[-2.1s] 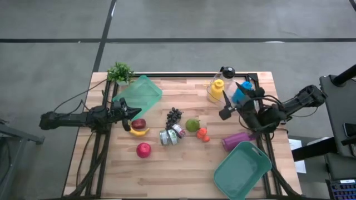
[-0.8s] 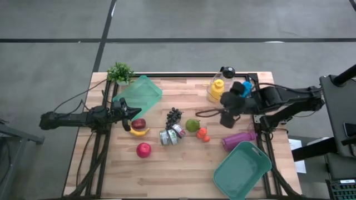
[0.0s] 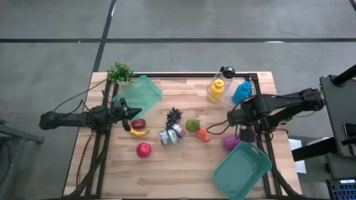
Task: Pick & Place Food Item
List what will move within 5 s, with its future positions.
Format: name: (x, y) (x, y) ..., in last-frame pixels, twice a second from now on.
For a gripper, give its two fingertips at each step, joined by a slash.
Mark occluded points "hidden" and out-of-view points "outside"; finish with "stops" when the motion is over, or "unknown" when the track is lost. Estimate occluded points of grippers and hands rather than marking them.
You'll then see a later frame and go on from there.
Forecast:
purple bottle: (239, 141) (239, 141) (240, 141) (240, 141) (240, 141) (238, 141) (235, 141) (231, 141) (226, 139) stops
robot's right gripper: (243, 132)/(243, 121) (251, 135)/(252, 125) (251, 138)/(249, 127) (250, 139)/(248, 129) (246, 142)/(245, 131) (249, 143)/(247, 133) (245, 142)/(243, 132) (241, 144)/(240, 133) (235, 143)/(235, 133) (237, 143)/(236, 132) (241, 143)/(240, 132)

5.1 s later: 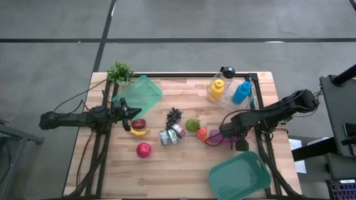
purple bottle: (226, 137) (226, 134) (225, 134) (225, 134) (224, 130) (224, 123) (211, 119) (207, 119) (209, 113) (215, 102) (226, 93)
robot's right gripper: (240, 143)/(239, 133) (239, 143)/(239, 133) (239, 143)/(240, 134) (238, 142)/(239, 135) (240, 140)/(241, 133) (238, 134)/(240, 126) (215, 129)/(218, 122) (213, 133)/(216, 125) (214, 131)/(217, 125) (210, 120)/(214, 116) (212, 109)/(212, 109)

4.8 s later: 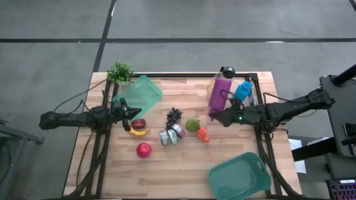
purple bottle: (220, 97) (234, 88) (235, 89) (231, 93) (234, 97) (235, 98) (236, 99) (235, 99) (235, 99) (236, 100) (238, 102)
robot's right gripper: (209, 114)/(211, 113) (221, 101)/(217, 101) (224, 97)/(219, 100) (223, 97)/(218, 102) (228, 93)/(221, 99) (231, 92)/(224, 98) (231, 92)/(224, 98) (229, 93)/(223, 98) (230, 93)/(223, 98) (230, 94)/(224, 99) (233, 96)/(226, 101)

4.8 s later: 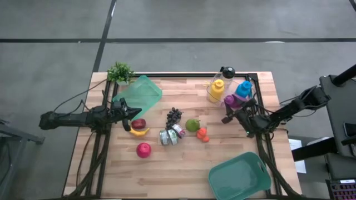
robot's right gripper: (232, 95)/(225, 100) (235, 97)/(229, 103) (238, 96)/(231, 102) (238, 96)/(231, 102) (239, 93)/(232, 98) (239, 94)/(232, 98) (239, 95)/(232, 100) (239, 96)/(232, 101) (239, 95)/(232, 100) (240, 93)/(233, 98) (240, 88)/(231, 94)

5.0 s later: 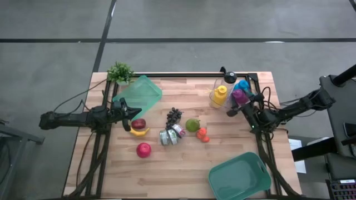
robot's right gripper: (240, 88)/(231, 94) (237, 88)/(227, 94) (240, 83)/(230, 89) (242, 80)/(236, 80) (223, 86)/(232, 80) (233, 87)/(243, 82) (229, 86)/(239, 81) (224, 92)/(234, 83) (225, 99)/(234, 90) (228, 102)/(236, 94) (225, 104)/(233, 96)

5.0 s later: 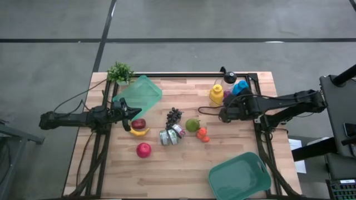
robot's right gripper: (225, 104)/(233, 96) (223, 103)/(233, 94) (222, 100)/(231, 91) (223, 100)/(232, 91) (223, 100)/(233, 92) (224, 98)/(234, 90) (224, 97)/(234, 89) (225, 96)/(233, 90) (225, 96)/(231, 92) (225, 96)/(231, 92) (224, 92)/(231, 88)

